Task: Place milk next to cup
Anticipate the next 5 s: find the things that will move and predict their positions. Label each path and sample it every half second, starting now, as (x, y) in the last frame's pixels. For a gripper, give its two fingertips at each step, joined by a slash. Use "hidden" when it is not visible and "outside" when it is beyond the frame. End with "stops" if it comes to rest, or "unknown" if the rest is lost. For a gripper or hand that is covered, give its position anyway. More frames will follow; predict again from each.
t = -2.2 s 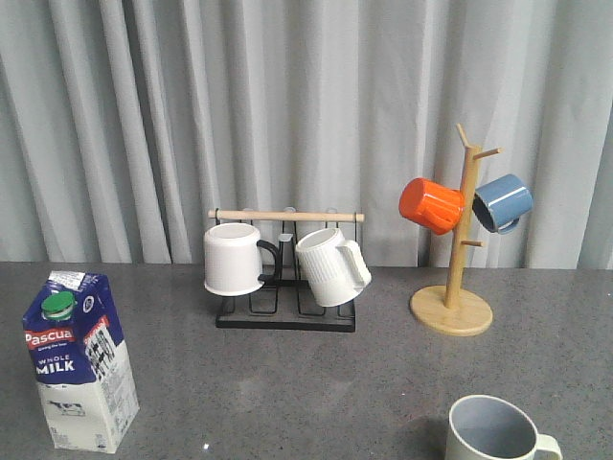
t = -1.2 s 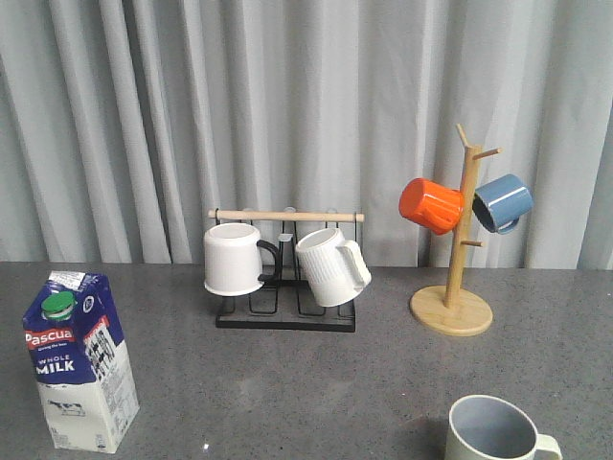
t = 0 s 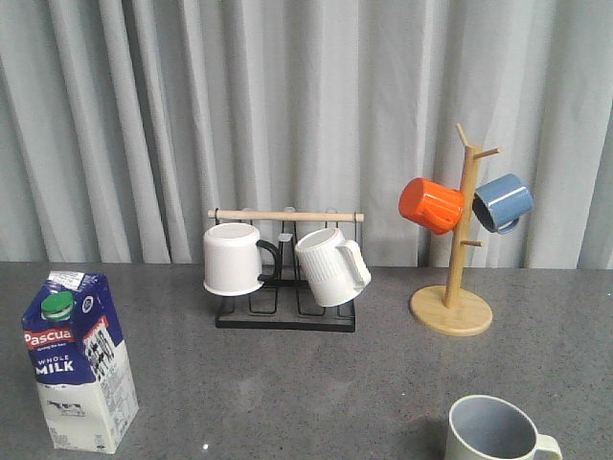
white HOME mug: (496, 443) (496, 443) (496, 443) (495, 442) (492, 440) (478, 421) (368, 408) (356, 421) stops
robot's right gripper: outside outside outside outside outside (523, 438)/(525, 438) (400, 414)/(402, 413) (390, 439)/(408, 434) (416, 452)/(446, 440) outside outside

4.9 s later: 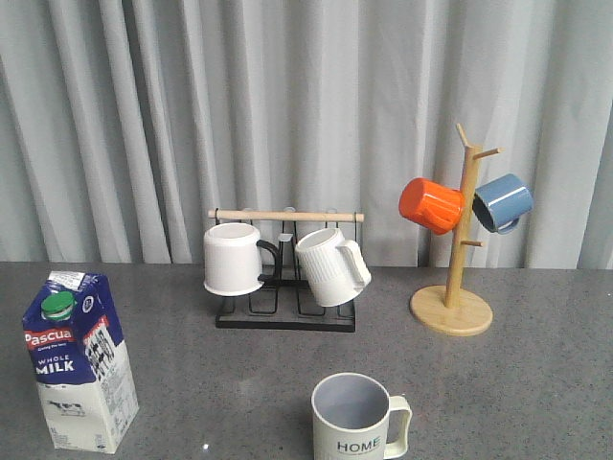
blue and white milk carton: (81, 362) (81, 362) (81, 362) (81, 362) (106, 362) (166, 362) (226, 362) (237, 378) (240, 390) (246, 396) (254, 399)
robot's left gripper: outside outside outside/(51, 258) (29, 294)/(76, 293) (48, 329)/(92, 328) (85, 328)/(113, 323) (202, 314)/(224, 307) (219, 342)/(245, 344) (231, 355)/(257, 361) (223, 362)/(260, 371) (221, 349)/(267, 358)

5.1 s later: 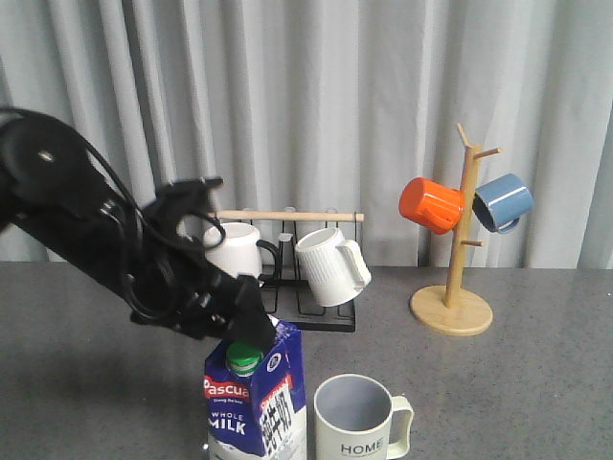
robot's left gripper: (218, 335)/(265, 344) (138, 236)/(169, 244) (13, 319)/(13, 319) outside outside outside outside stops

